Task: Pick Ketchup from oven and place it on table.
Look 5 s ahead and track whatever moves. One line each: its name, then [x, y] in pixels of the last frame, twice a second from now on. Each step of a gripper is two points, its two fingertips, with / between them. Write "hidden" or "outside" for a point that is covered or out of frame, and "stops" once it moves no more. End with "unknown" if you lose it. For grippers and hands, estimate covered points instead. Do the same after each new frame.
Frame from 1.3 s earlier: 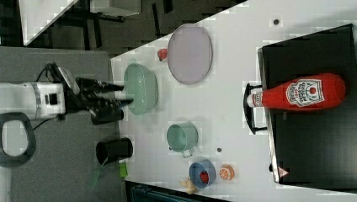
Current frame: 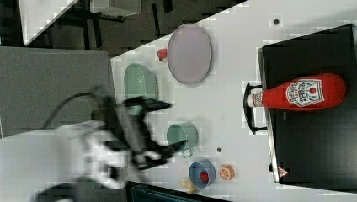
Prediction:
red ketchup bottle: [301, 93] [301, 93] [301, 91] [303, 90] [310, 93] [277, 92] [207, 88] [147, 87] [161, 102] [181, 109] [207, 110]
black robot gripper: [172, 105]/[187, 141] [256, 99]/[264, 142] [292, 85]/[296, 127] [293, 76]/[296, 112] [299, 80]/[300, 111] [265, 80]/[271, 108] [194, 78]/[210, 104] [134, 77]/[159, 102] [150, 94]/[170, 114] [173, 102]/[189, 118] [194, 102]/[207, 118]

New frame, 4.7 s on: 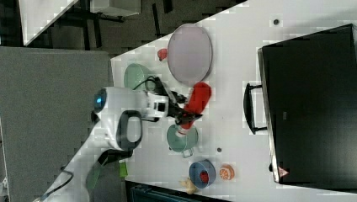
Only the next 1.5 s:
red ketchup bottle: [195, 106] [217, 114] [230, 120] [232, 123]
black robot gripper: [188, 99]/[203, 115] [199, 104]/[211, 121] [177, 97]/[188, 118] [103, 74]/[119, 99]

